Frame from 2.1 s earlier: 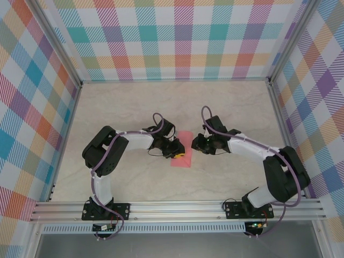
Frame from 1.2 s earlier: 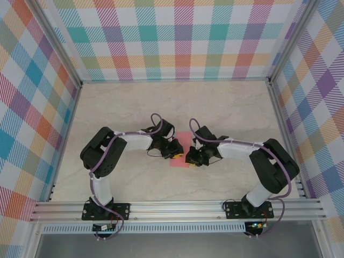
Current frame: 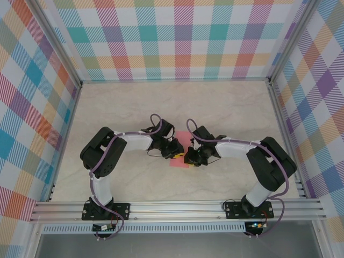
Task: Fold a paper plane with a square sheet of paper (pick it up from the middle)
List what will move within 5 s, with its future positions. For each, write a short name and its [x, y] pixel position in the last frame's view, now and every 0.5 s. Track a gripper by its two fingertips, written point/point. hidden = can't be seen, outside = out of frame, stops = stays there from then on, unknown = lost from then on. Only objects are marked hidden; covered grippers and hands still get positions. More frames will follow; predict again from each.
robot's left gripper: [182, 155]/[184, 154] [182, 155]/[184, 154] [182, 156]/[184, 154] [182, 155]/[184, 154] [182, 155]/[184, 154] [181, 156]/[183, 154] [181, 156]/[183, 154] [178, 154]/[180, 153] [171, 147]/[173, 146] [169, 139]/[172, 138] [178, 149]/[180, 148]

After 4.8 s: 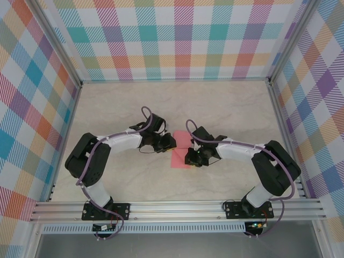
robot's right gripper: [186, 164]/[188, 164] [184, 159]/[186, 160] [185, 159]/[187, 160] [183, 158]/[184, 159] [180, 157]/[182, 158] [182, 161]/[184, 162] [187, 166]/[188, 166] [191, 165]/[192, 165] [184, 159]/[184, 159] [181, 159]/[182, 159] [180, 158]/[181, 158]

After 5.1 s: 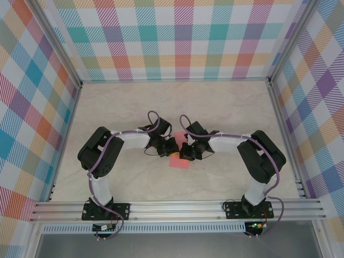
pink sheet of paper: [181, 150] [181, 150] [181, 150] [181, 149] [181, 149] [181, 149] [181, 149] [178, 142] [151, 132] [149, 131] [159, 133]
robot's left gripper: [177, 153]/[178, 153] [177, 153]/[178, 153] [177, 153]/[179, 152] [175, 148]/[180, 145] [173, 152]/[179, 149] [177, 154]/[181, 151] [179, 152]/[181, 151] [176, 144]/[176, 144] [152, 126]/[152, 126] [154, 134]/[154, 134] [164, 142]/[166, 143]
robot's right gripper: [180, 158]/[181, 158] [182, 162]/[183, 162] [189, 167]/[192, 168] [189, 153]/[195, 155] [185, 150]/[189, 152] [188, 150]/[189, 150] [188, 150]/[192, 151] [198, 143]/[214, 149] [210, 140]/[228, 148] [218, 139]/[236, 149] [222, 138]/[240, 149]

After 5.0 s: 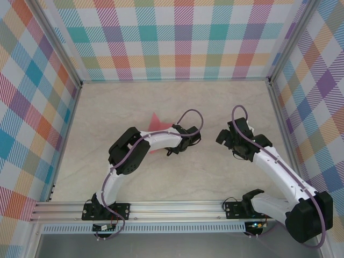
pink sheet of paper: [159, 133] [161, 138] [161, 139] [161, 140] [162, 140] [164, 141] [172, 144] [175, 145] stops
robot's left gripper: [164, 142]/[166, 143] [171, 136]/[183, 138] [140, 142]/[156, 137] [121, 156]/[136, 145] [123, 156]/[138, 145] [126, 155]/[141, 144] [141, 151]/[153, 144] [164, 143]/[171, 140] [166, 143]/[172, 139] [168, 143]/[174, 139] [171, 146]/[175, 143]
robot's right gripper: [222, 138]/[240, 149] [214, 133]/[231, 142] [179, 122]/[195, 126] [145, 125]/[160, 128] [148, 137]/[163, 138] [155, 146]/[168, 143] [170, 151]/[183, 147] [182, 148]/[196, 154] [176, 149]/[186, 156] [180, 156]/[183, 158] [184, 159]/[184, 159]

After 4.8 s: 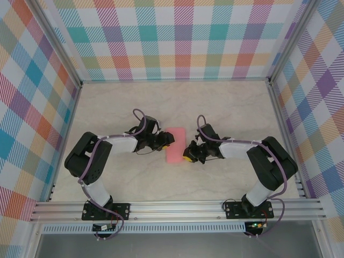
robot's right gripper: [183, 157]/[183, 157] [184, 159]/[186, 161] [183, 156]/[186, 158] [184, 156]/[185, 157] [183, 154]/[184, 155] [177, 151]/[178, 151] [175, 149]/[175, 149] stops

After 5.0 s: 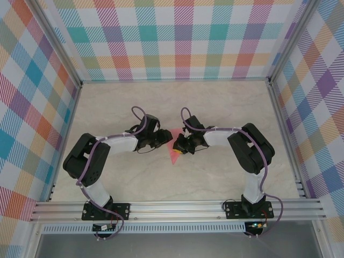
robot's left gripper: [167, 141]/[171, 138] [160, 143]/[164, 141] [162, 144]/[165, 142] [169, 148]/[170, 147] stops
robot's right gripper: [174, 150]/[174, 150] [170, 147]/[175, 150] [172, 149]/[174, 150] [173, 149]/[174, 150] [173, 149]/[174, 150] [175, 149]/[175, 149] [177, 147]/[178, 147] [179, 147]/[180, 148] [182, 143]/[183, 143] [184, 139]/[184, 140] [185, 134]/[186, 134]

